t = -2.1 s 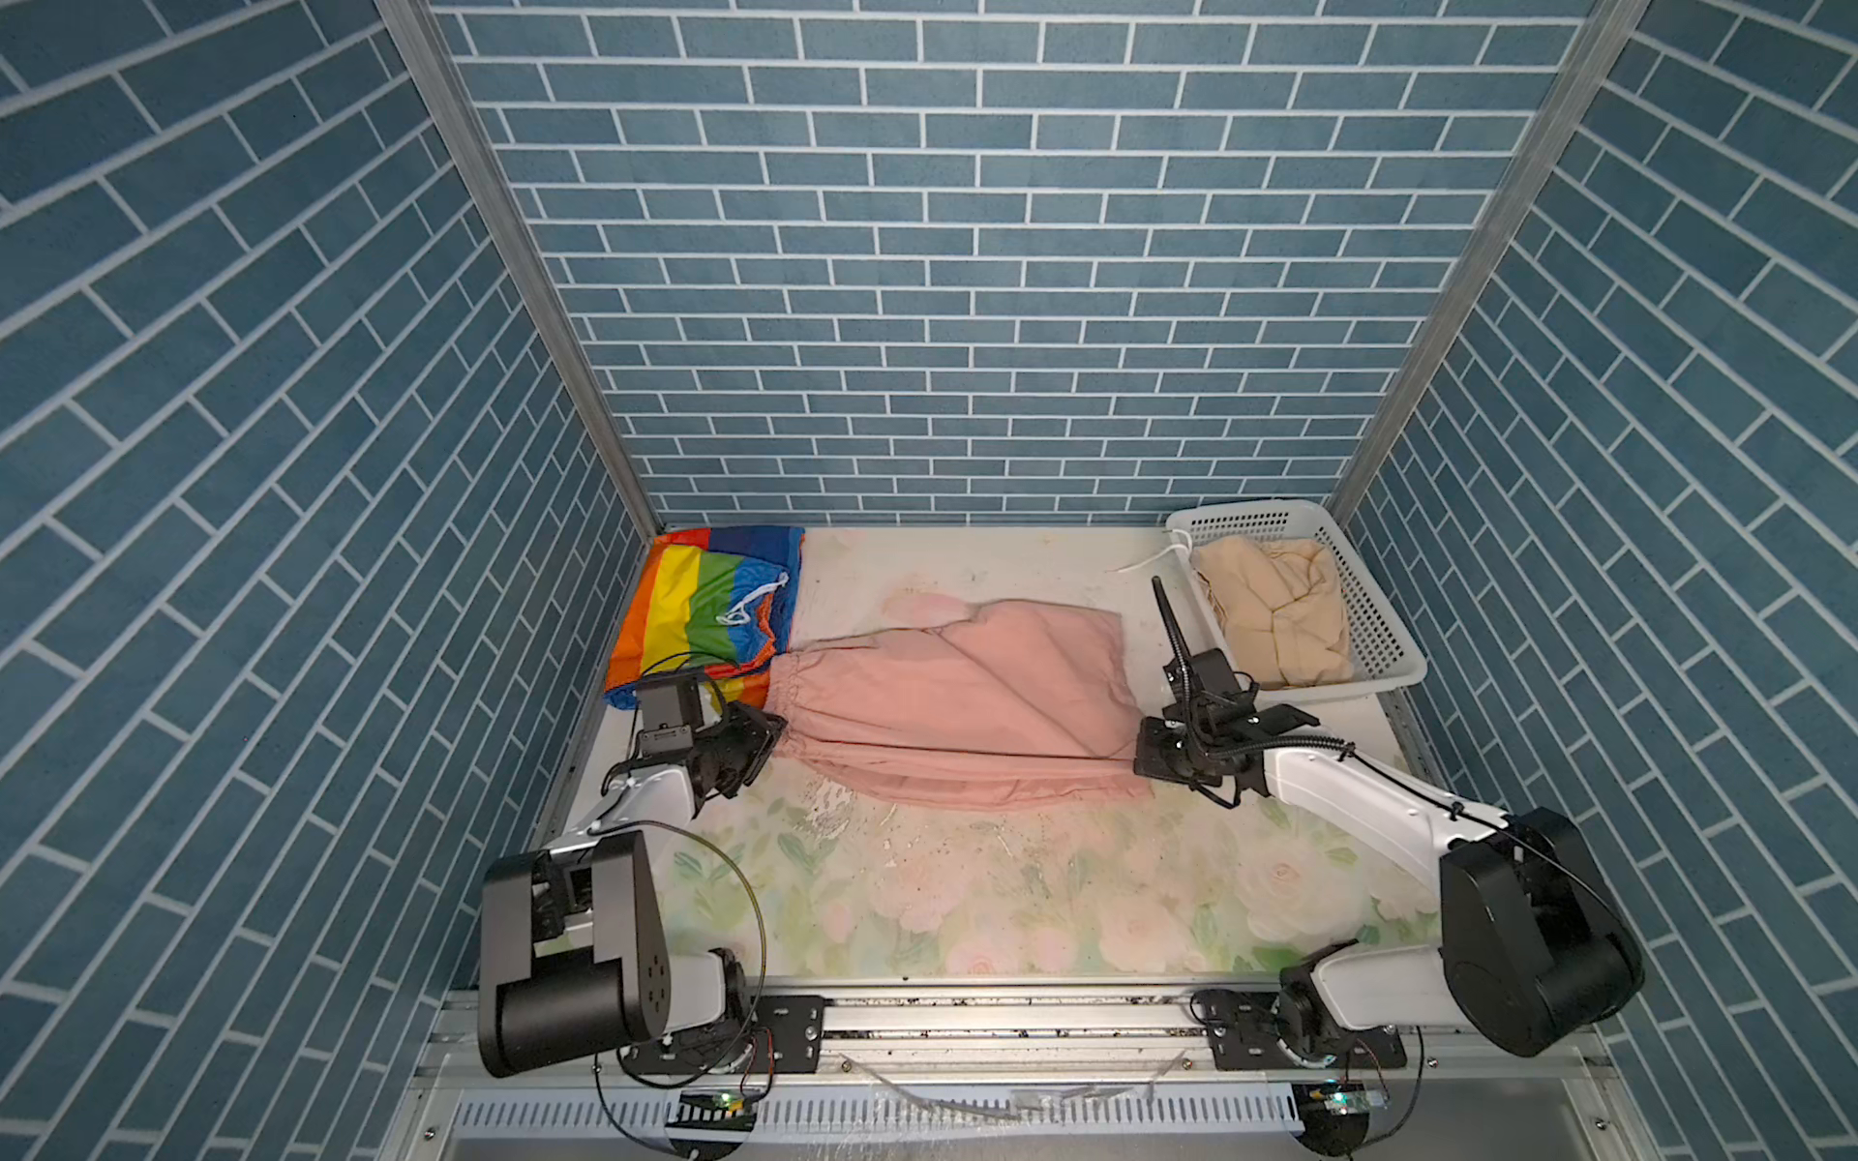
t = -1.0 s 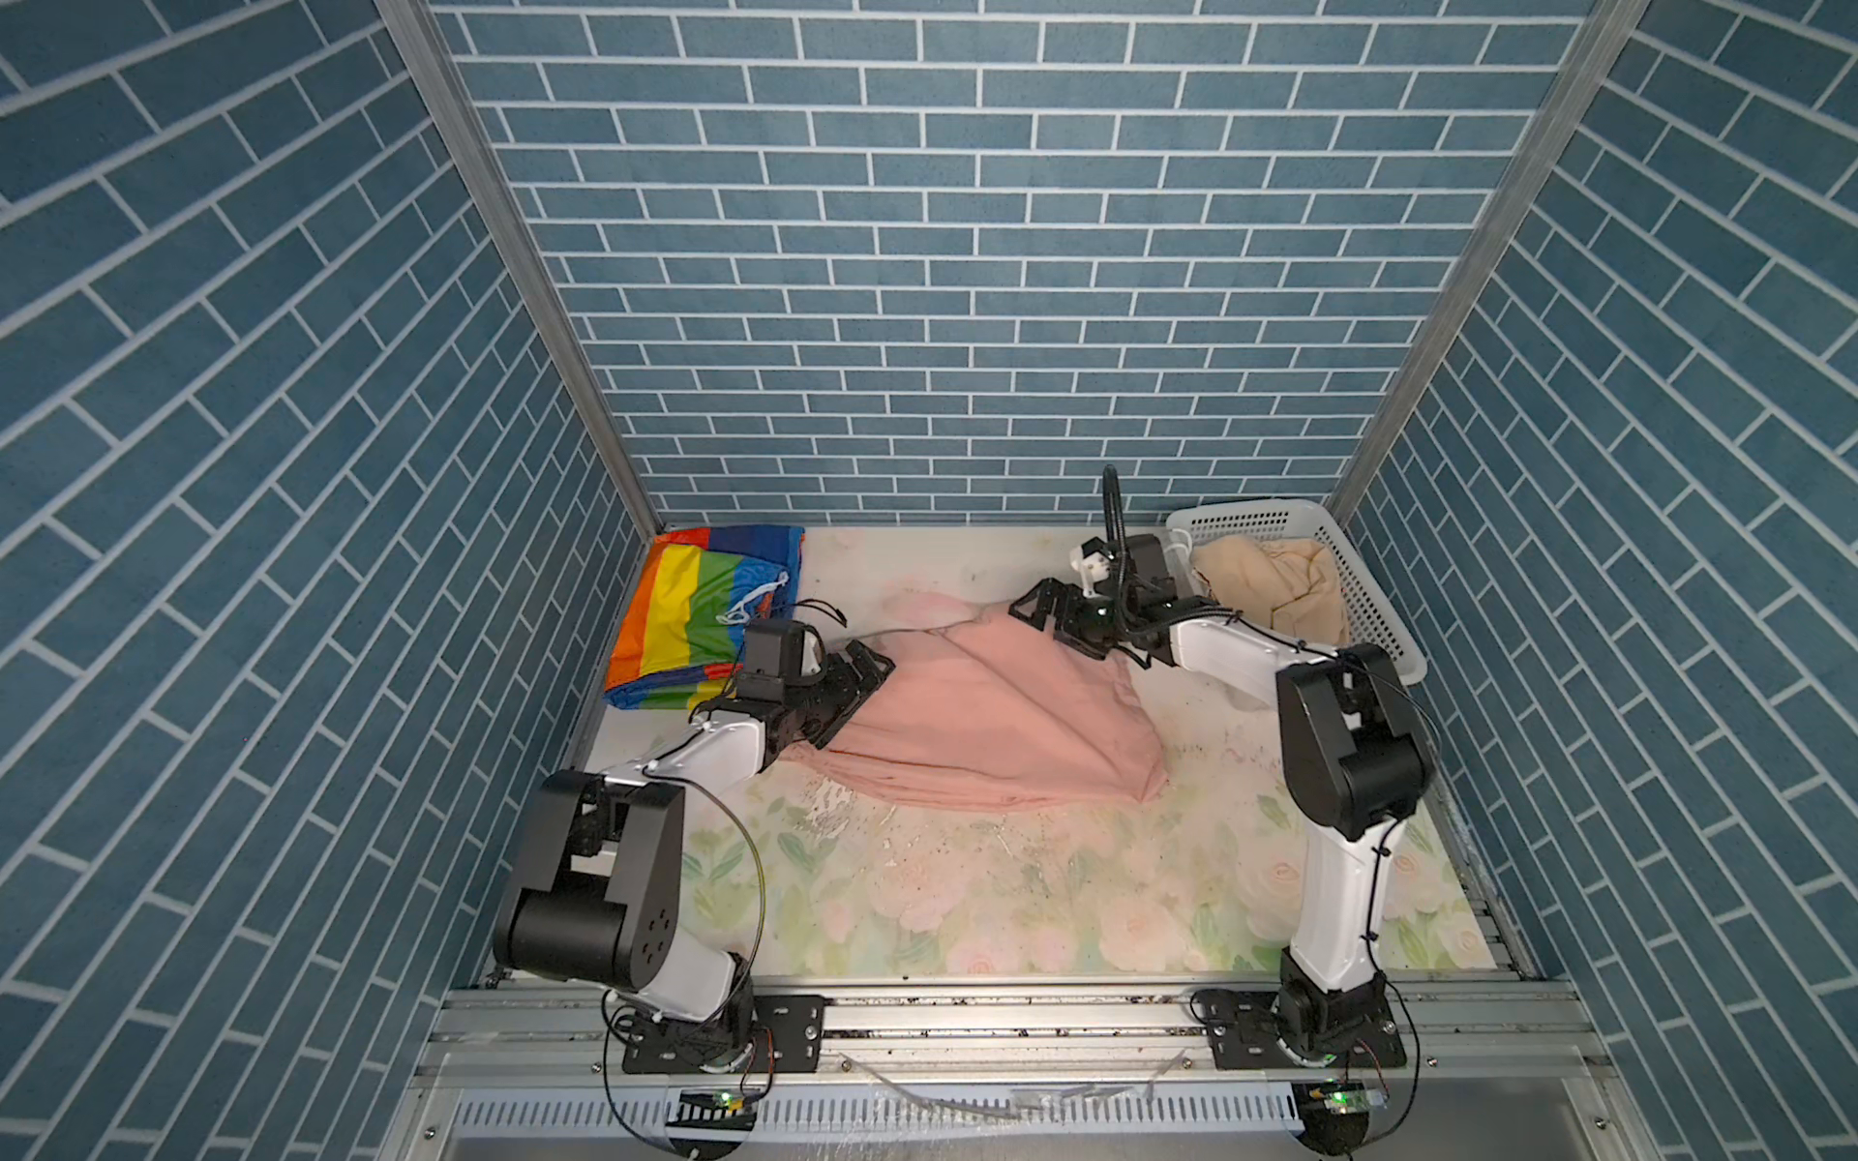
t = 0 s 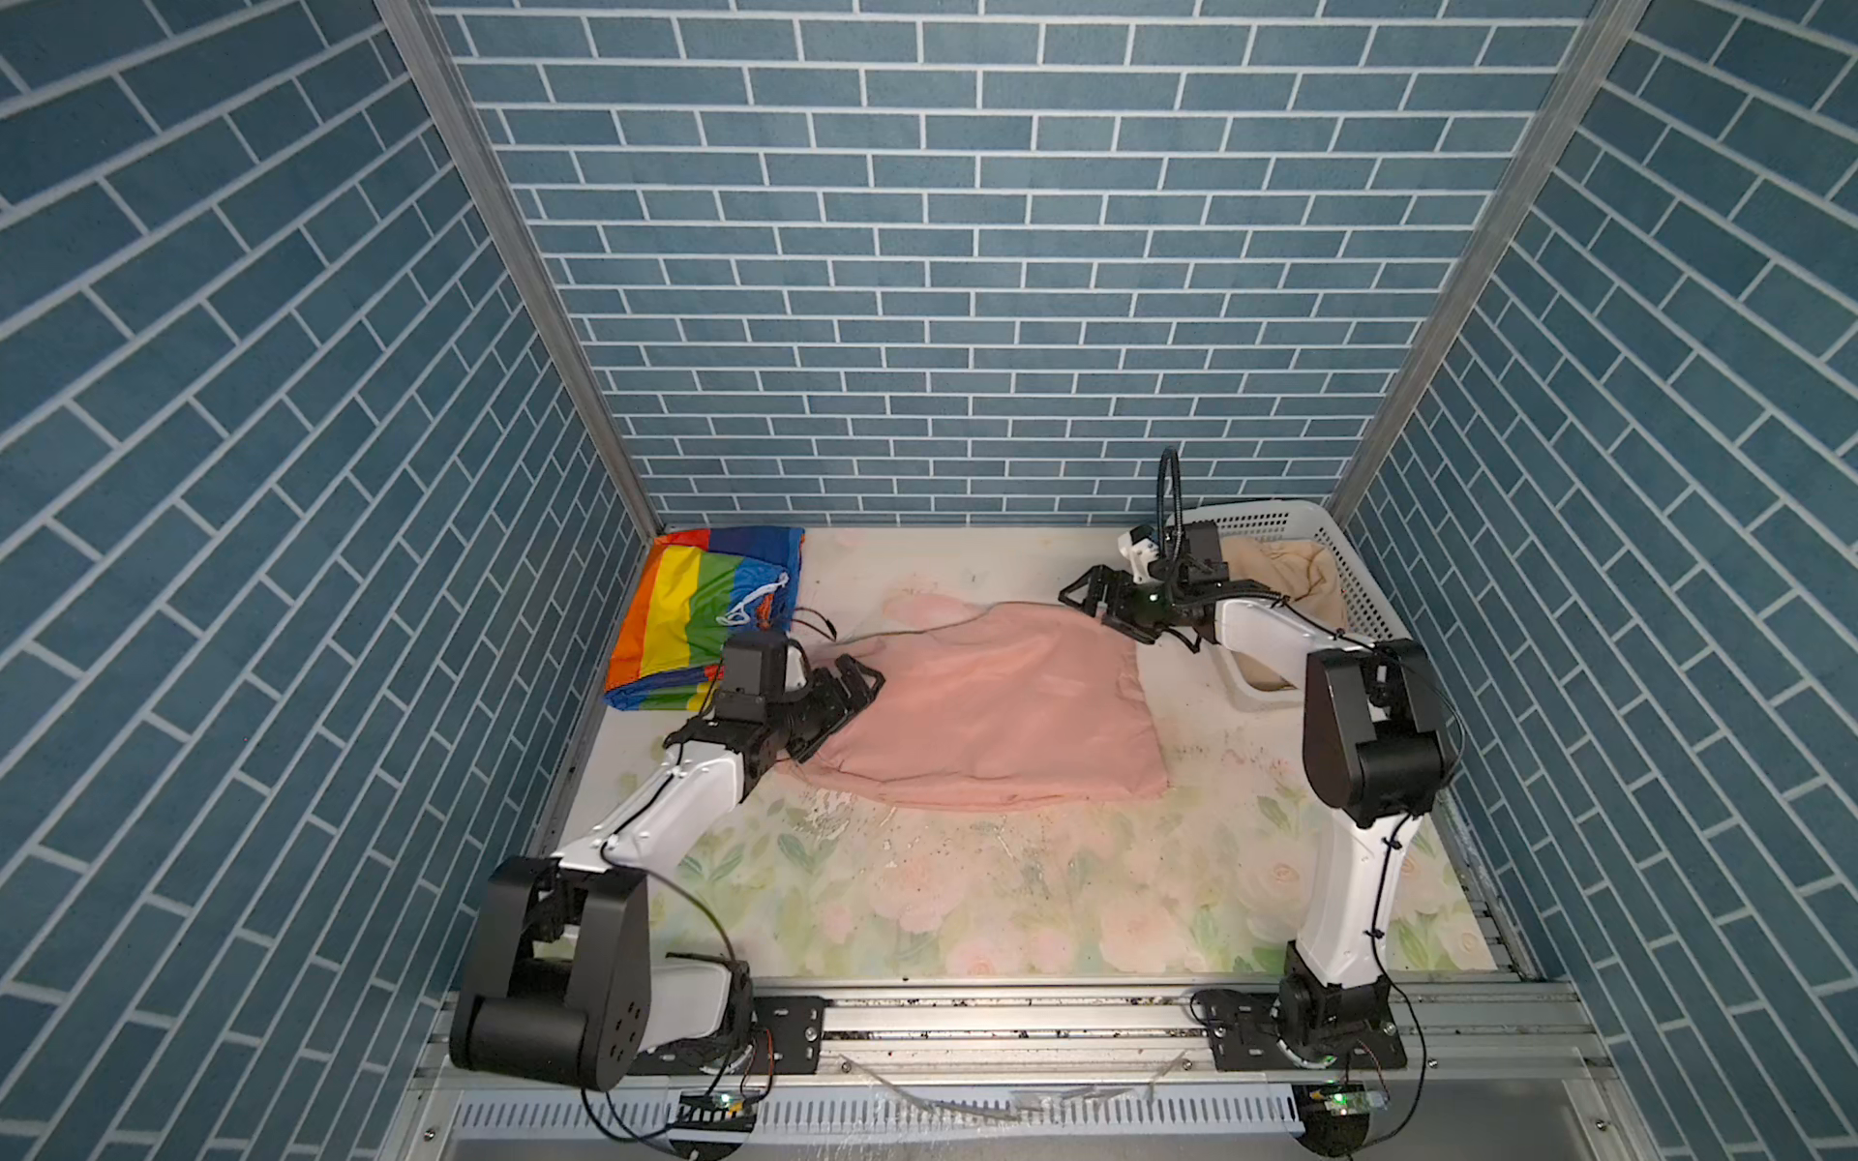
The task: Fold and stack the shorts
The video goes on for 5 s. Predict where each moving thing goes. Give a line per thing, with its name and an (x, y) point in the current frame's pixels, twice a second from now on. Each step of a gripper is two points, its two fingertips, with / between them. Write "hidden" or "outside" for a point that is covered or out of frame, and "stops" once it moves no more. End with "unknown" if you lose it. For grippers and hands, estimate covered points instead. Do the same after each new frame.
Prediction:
robot's left gripper: (837, 721)/(882, 680) (885, 695)/(928, 655) (830, 717)/(876, 675) (817, 725)/(865, 684) (841, 727)/(893, 689) (888, 669)/(926, 624) (850, 679)/(887, 632) (844, 681)/(882, 636) (788, 632)/(847, 600) (761, 738)/(818, 714) (769, 751)/(819, 732)
robot's right gripper: (1058, 597)/(1098, 618) (992, 670)/(1033, 685) (1022, 719)/(1064, 734) (1077, 726)/(1118, 744) (1097, 721)/(1141, 742) (987, 578)/(1015, 605) (907, 597)/(930, 628) (942, 569)/(964, 599) (1010, 552)/(1037, 581) (1022, 618)/(1058, 640) (1001, 656)/(1040, 675)

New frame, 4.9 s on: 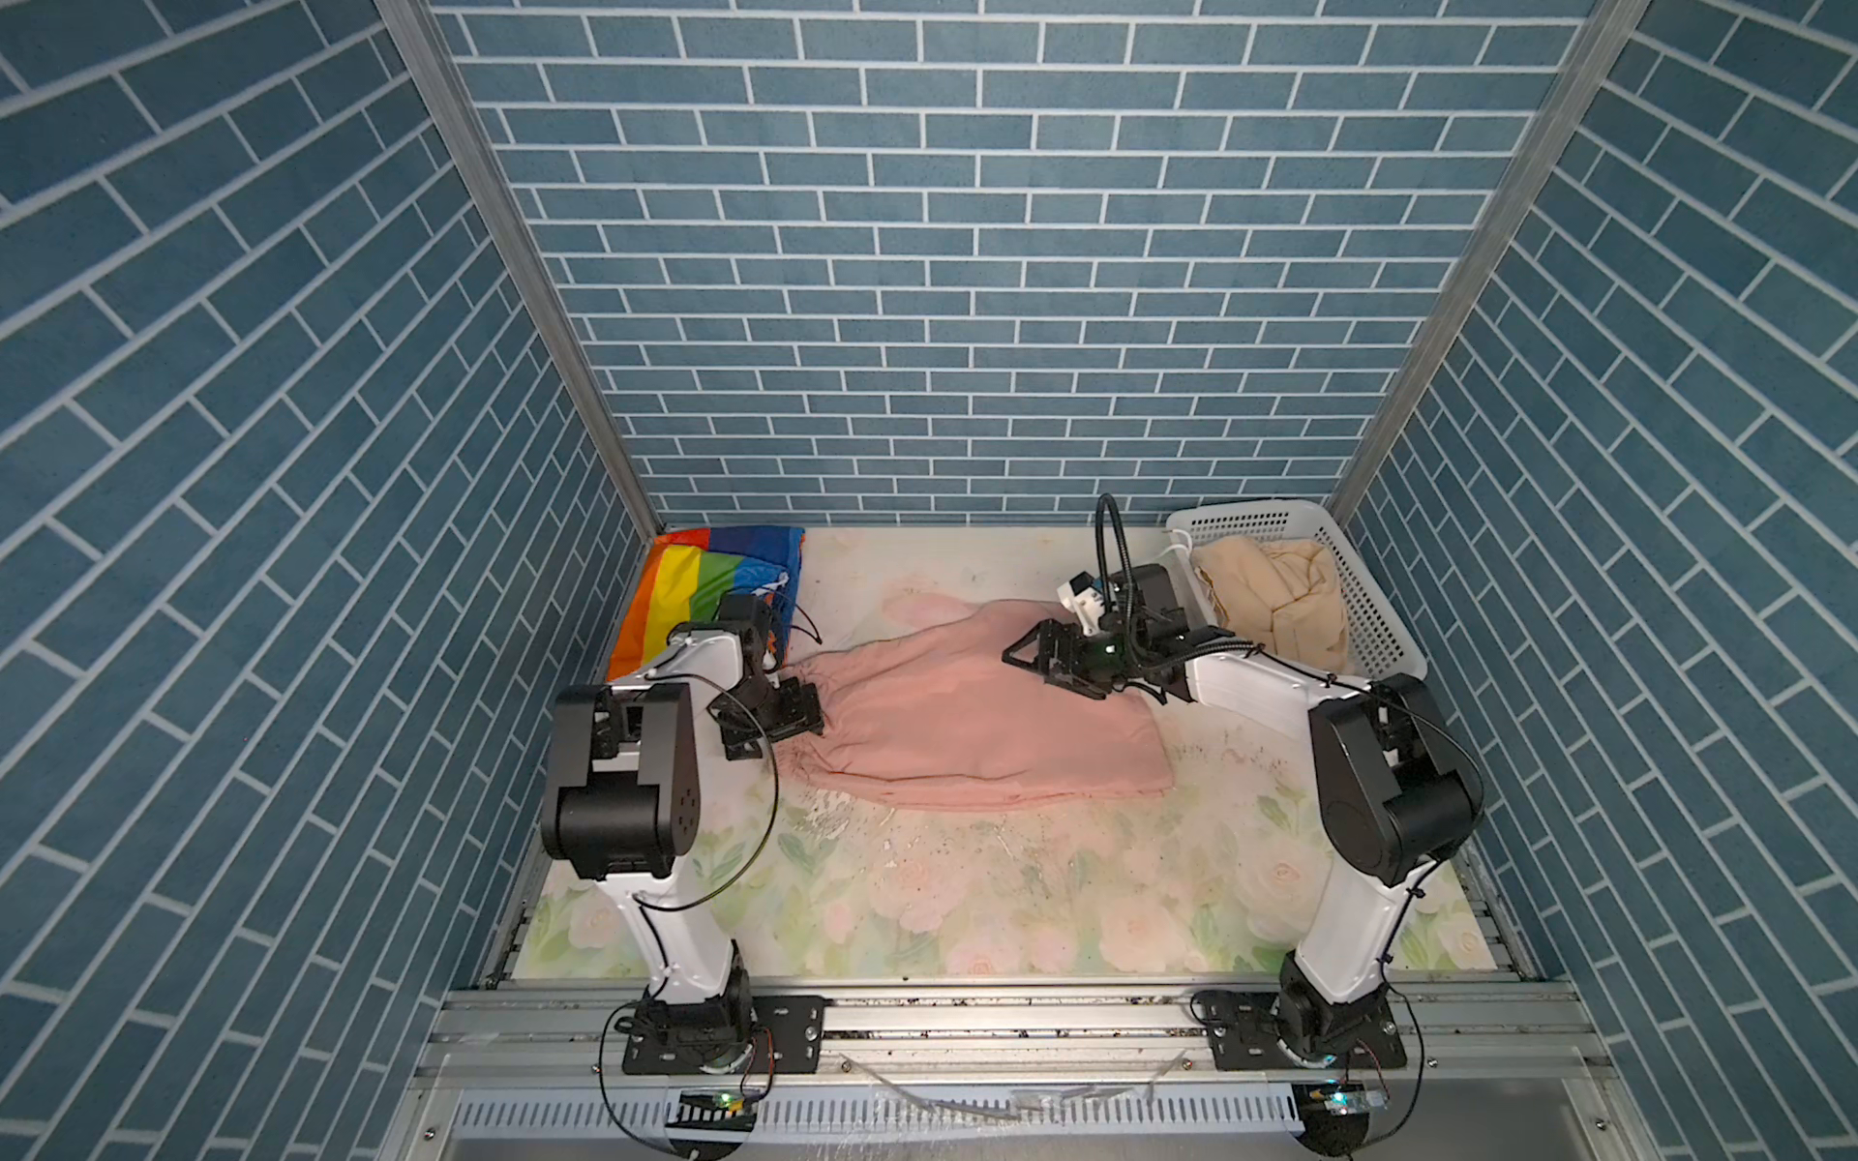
pink shorts: (978, 711) (982, 711) (984, 706) (986, 700) (991, 700) (999, 700) (1007, 700) (1023, 700) (1036, 700) stops
robot's left gripper: (765, 754)/(821, 732) (805, 740)/(811, 738) (817, 688)/(823, 687) (822, 685)/(829, 684) (829, 683)/(836, 683) (844, 665)/(850, 664) (856, 662)/(864, 662) (886, 648)/(893, 648) (945, 644)/(952, 645) (1000, 659)/(1007, 660) (1044, 671)/(1051, 671)
robot's right gripper: (1005, 656)/(1045, 675) (994, 658)/(1033, 675) (958, 720)/(999, 726) (912, 793)/(952, 791) (950, 655)/(994, 664) (932, 591)/(970, 620) (909, 583)/(941, 613) (956, 575)/(987, 611) (1066, 640)/(1116, 667) (1092, 713)/(1150, 731) (1084, 703)/(1139, 721)

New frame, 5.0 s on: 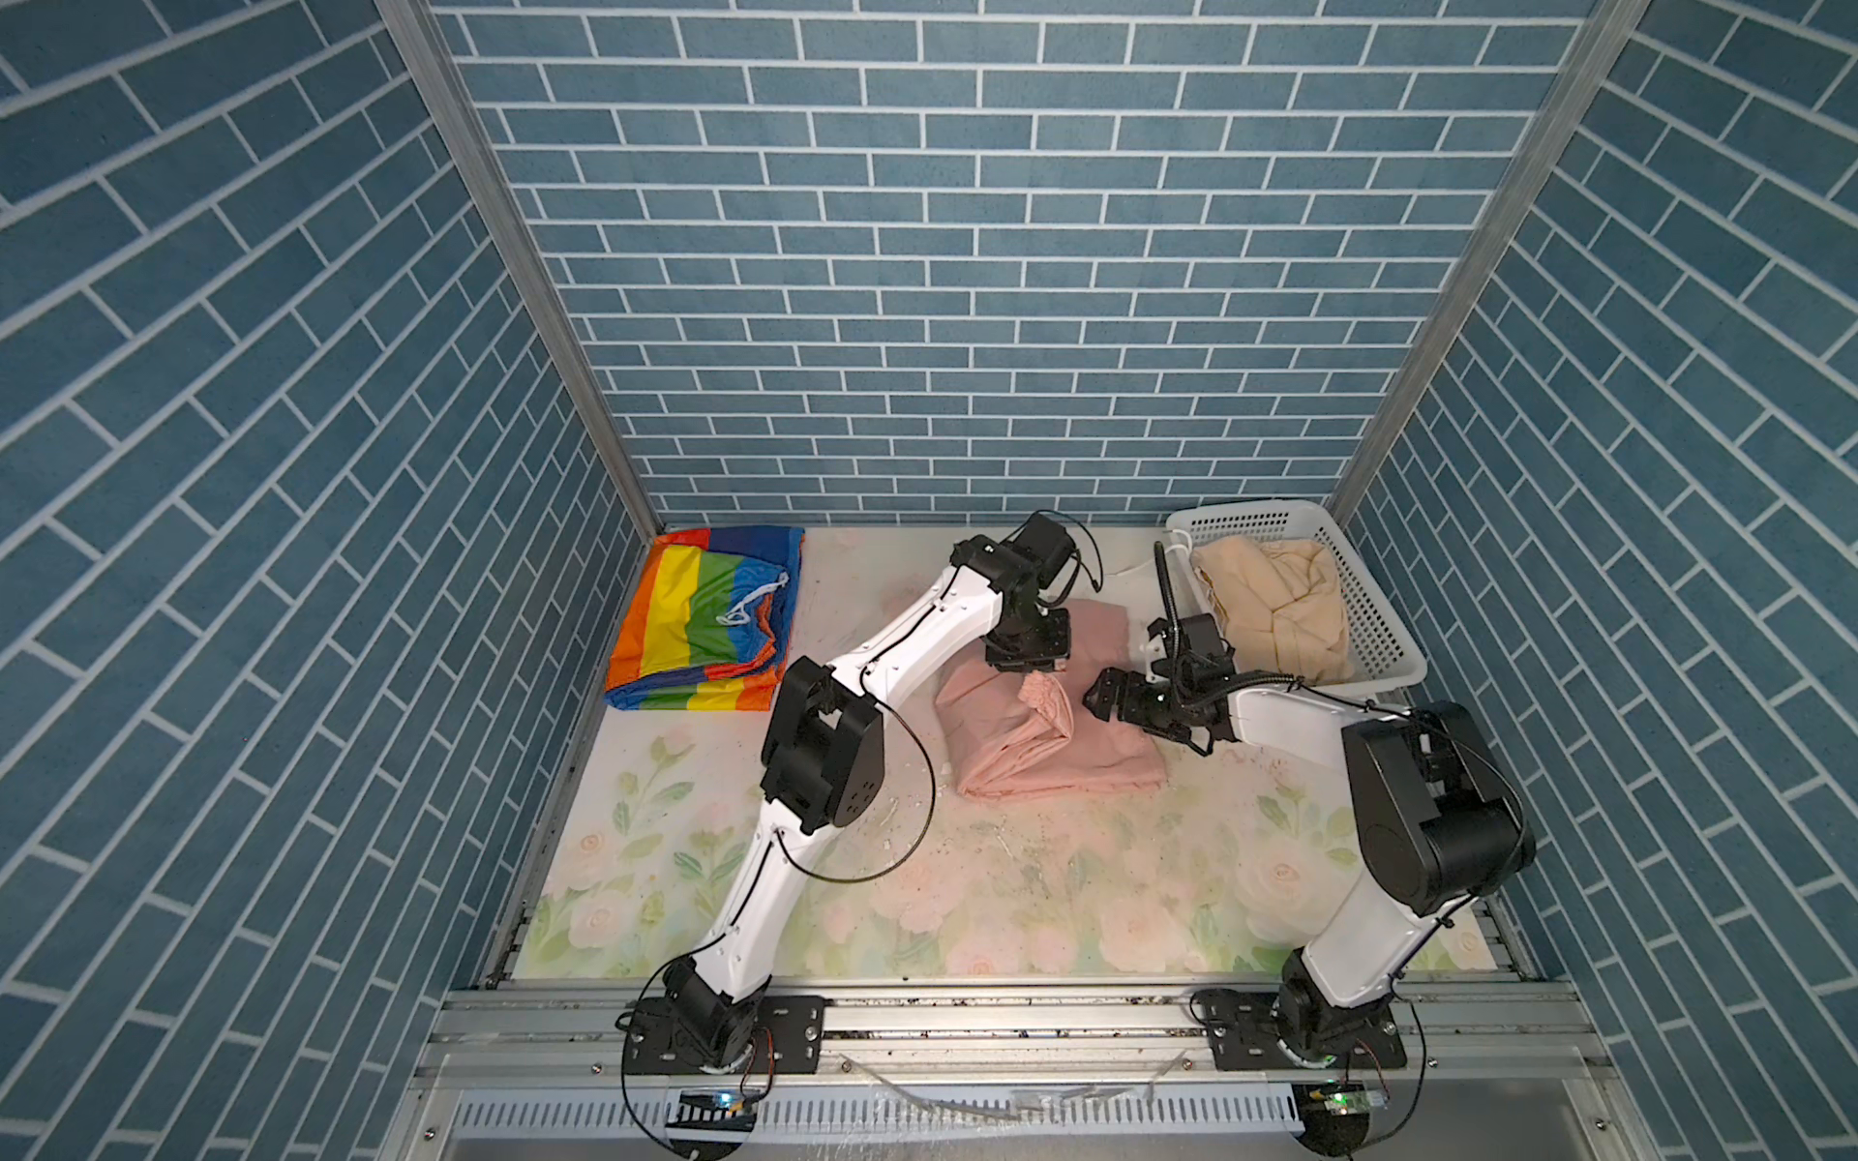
robot's left gripper: (1046, 670)/(1053, 669) (1066, 661)/(1073, 659) (1060, 639)/(1123, 626) (997, 665)/(1037, 628) (988, 734)/(1021, 689) (990, 742)/(1022, 699) (1007, 701)/(1040, 661) (990, 765)/(1025, 723) (988, 769)/(1021, 729) (1013, 758)/(1055, 725) (1010, 789)/(1054, 761)
robot's right gripper: (1084, 703)/(1139, 720) (1081, 701)/(1133, 718) (1109, 716)/(1167, 735) (1081, 683)/(1148, 690) (1072, 717)/(1139, 712) (1143, 728)/(1215, 729) (1082, 643)/(1140, 664) (1039, 631)/(1080, 660) (1028, 587)/(1068, 610) (946, 617)/(978, 640) (952, 601)/(980, 622)

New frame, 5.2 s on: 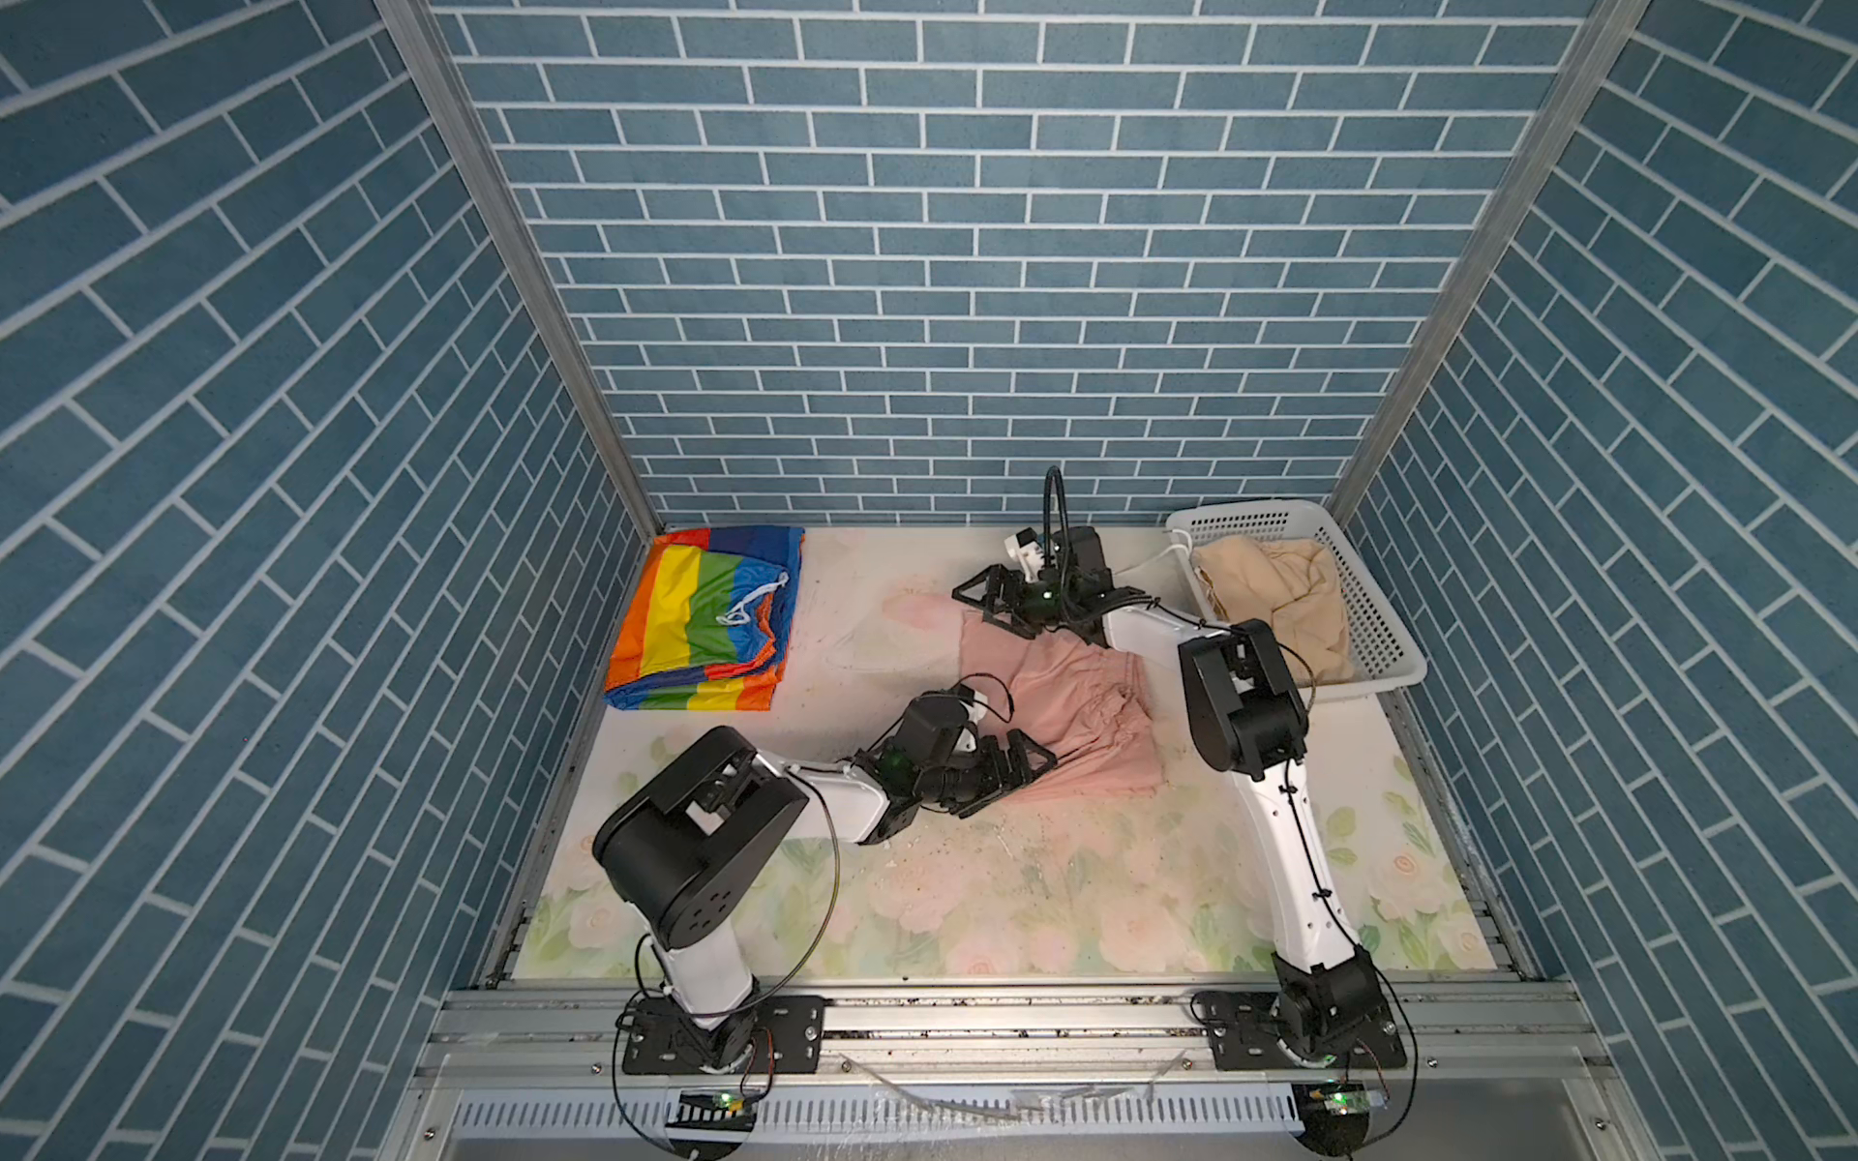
pink shorts: (1057, 700) (1057, 700) (1057, 700) (1031, 693) (955, 673) (858, 632) (764, 591) (747, 601) (736, 602) (728, 609) (720, 615)
robot's left gripper: (1008, 788)/(1054, 763) (961, 661)/(1028, 666) (955, 714)/(1015, 715) (985, 704)/(994, 704) (916, 641)/(919, 642) (800, 569)/(802, 571) (748, 521)/(751, 523) (702, 554)/(705, 555) (674, 561)/(676, 562) (621, 566)/(653, 572) (627, 538)/(706, 541)
robot's right gripper: (954, 593)/(982, 614) (1049, 524)/(1088, 543) (1090, 650)/(1140, 665) (1108, 656)/(1160, 669) (1085, 670)/(1136, 681) (984, 660)/(1034, 659) (965, 654)/(1013, 654) (959, 649)/(1008, 650) (948, 663)/(998, 665) (934, 670)/(984, 671) (946, 675)/(1000, 673)

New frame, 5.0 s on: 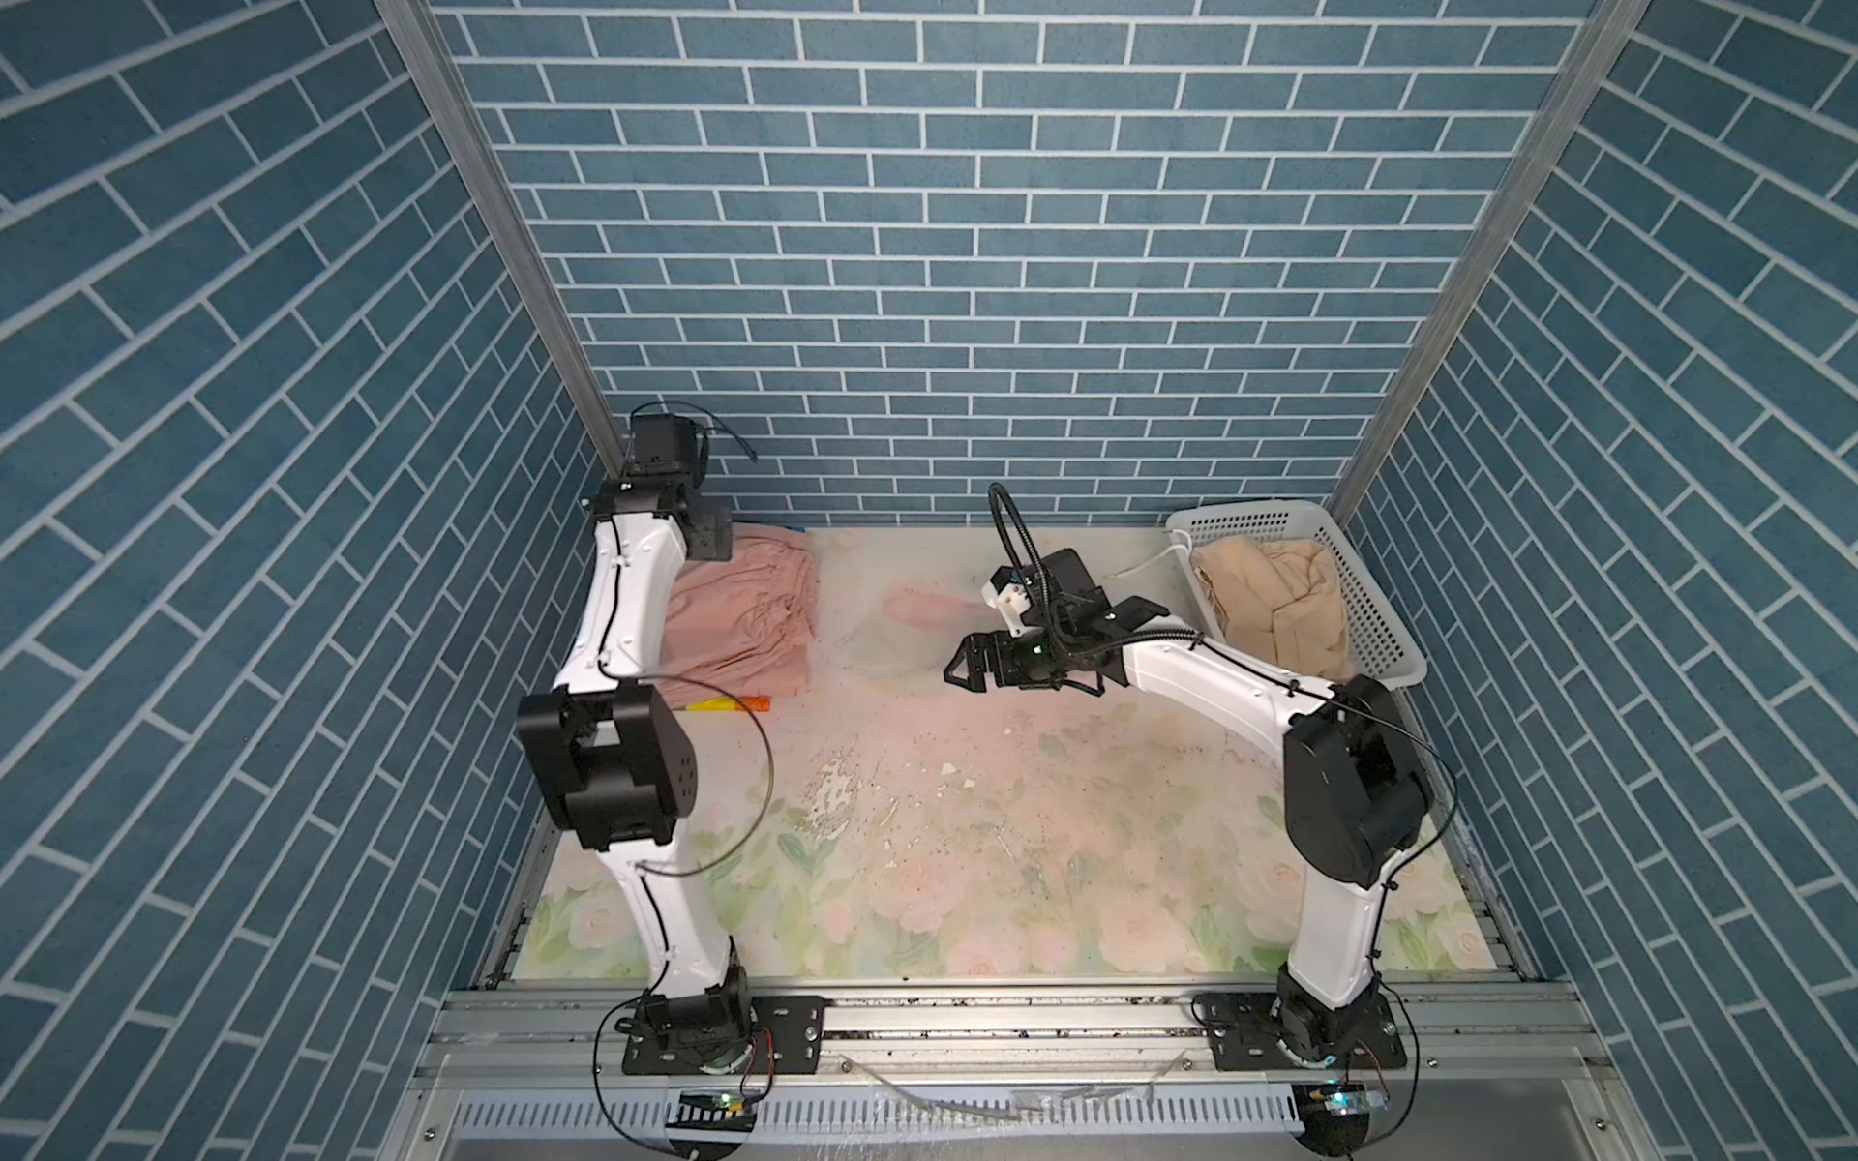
beige shorts: (1274, 610) (1274, 610) (1274, 610) (1274, 610) (1274, 610) (1278, 601) (1286, 579) (1154, 542) (1074, 624) (1035, 699) (1008, 726)
robot's left gripper: (627, 537)/(706, 541) (865, 475)/(940, 506) (1069, 534)/(1119, 590) (1075, 535)/(1121, 592) (1070, 550)/(1116, 605) (1066, 552)/(1112, 608) (1052, 516)/(1108, 568) (915, 463)/(994, 499) (856, 571)/(931, 593) (859, 666)/(929, 677) (865, 699)/(934, 706)
robot's right gripper: (947, 675)/(1000, 673) (1172, 558)/(1241, 574) (1209, 584)/(1263, 614) (1198, 560)/(1229, 581) (1187, 573)/(1203, 582) (1203, 579)/(1205, 580) (1263, 455)/(1265, 456) (1192, 322)/(1194, 322) (1099, 584)/(1125, 592) (1077, 717)/(1137, 718) (1109, 803)/(1171, 808)

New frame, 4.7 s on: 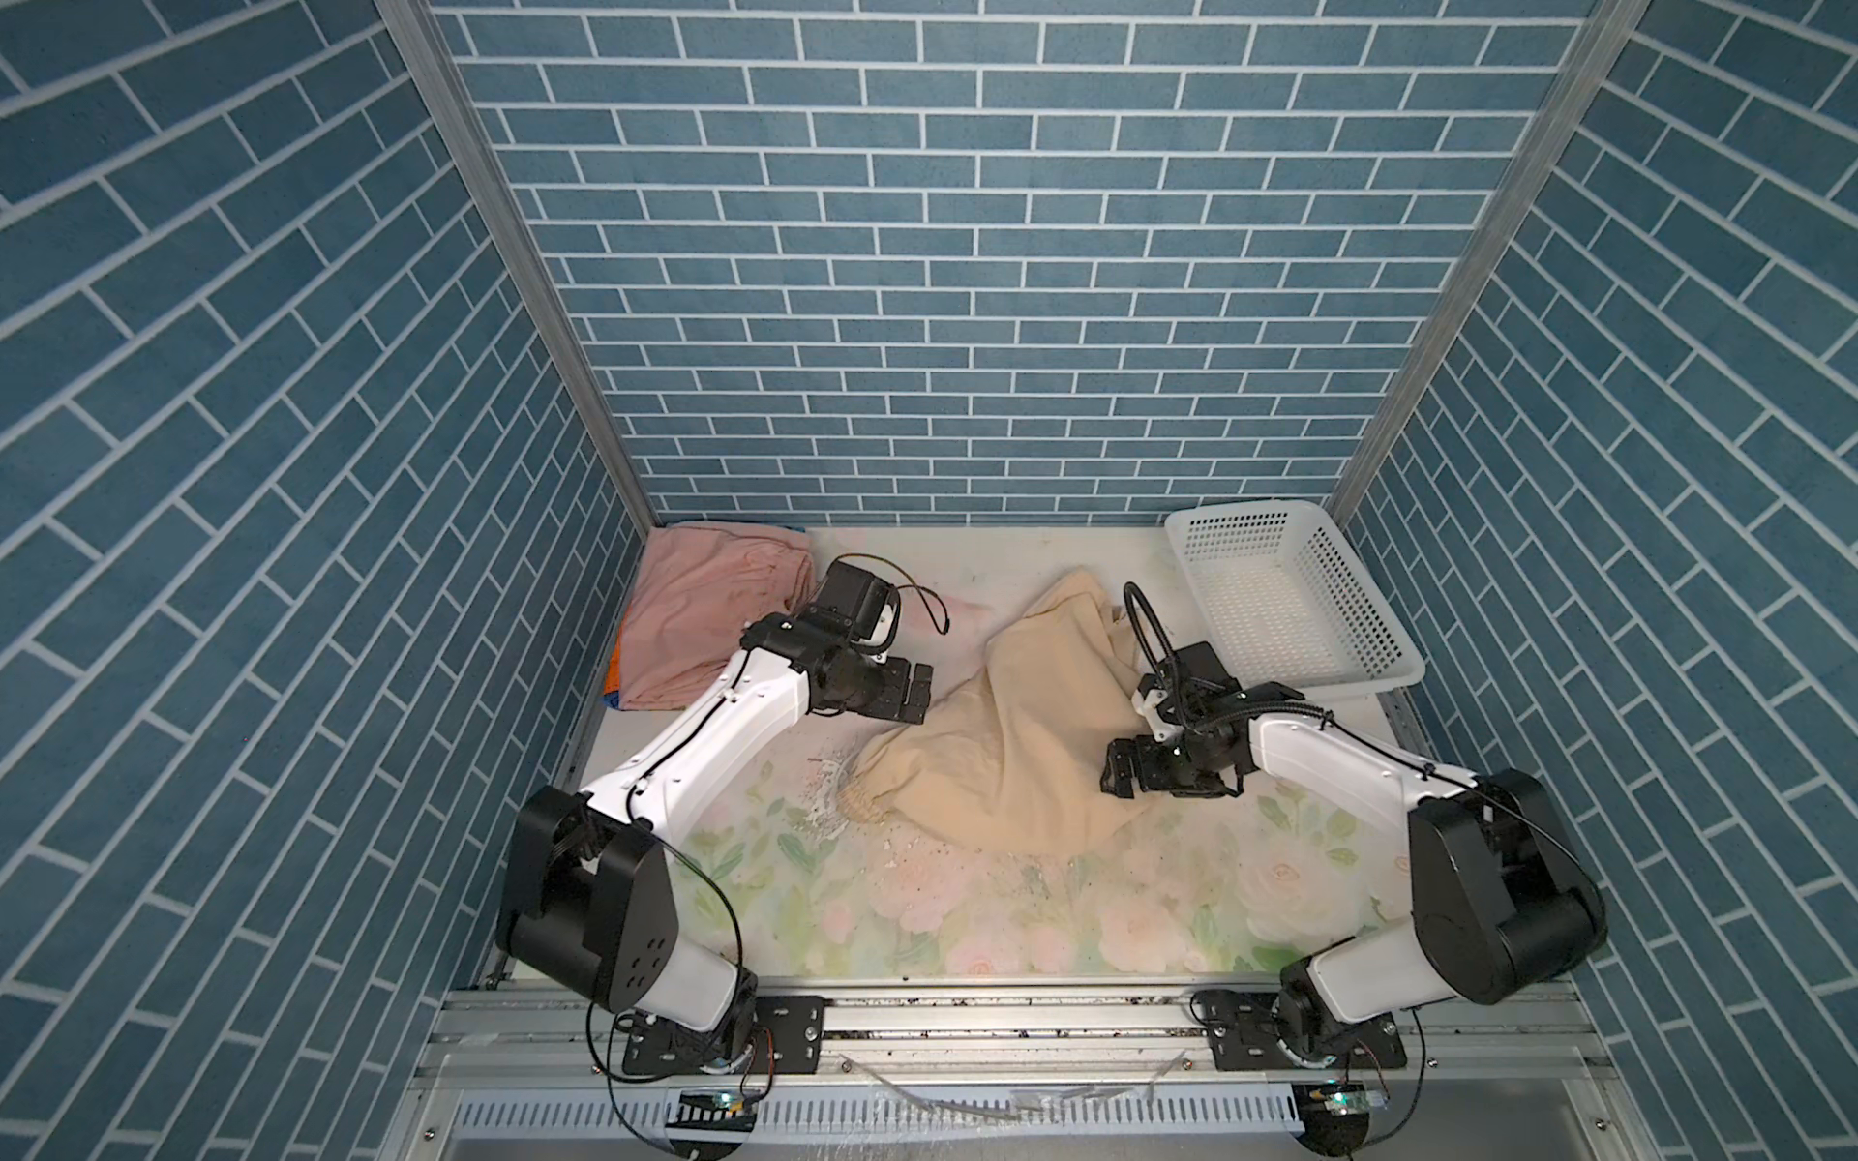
beige shorts: (1016, 734) (1002, 718) (1004, 656) (1010, 662) (1005, 652) (1004, 650) (1004, 650) (1004, 650) (999, 648) stops
robot's left gripper: (858, 692)/(927, 702) (865, 701)/(934, 707) (891, 711)/(957, 711) (914, 759)/(982, 764) (963, 716)/(1025, 753) (948, 717)/(989, 759) (951, 735)/(961, 745) (930, 697)/(932, 699) (883, 706)/(930, 737) (892, 723)/(944, 749) (901, 723)/(936, 738)
robot's right gripper: (1103, 787)/(1166, 787) (1112, 791)/(1135, 795) (1043, 539)/(1044, 539) (1072, 583)/(1074, 584) (1091, 601)/(1124, 612) (1101, 630)/(1143, 647) (1100, 628)/(1141, 646) (1098, 636)/(1140, 655) (1077, 636)/(1118, 654) (1074, 640)/(1114, 659) (1075, 654)/(1114, 673)

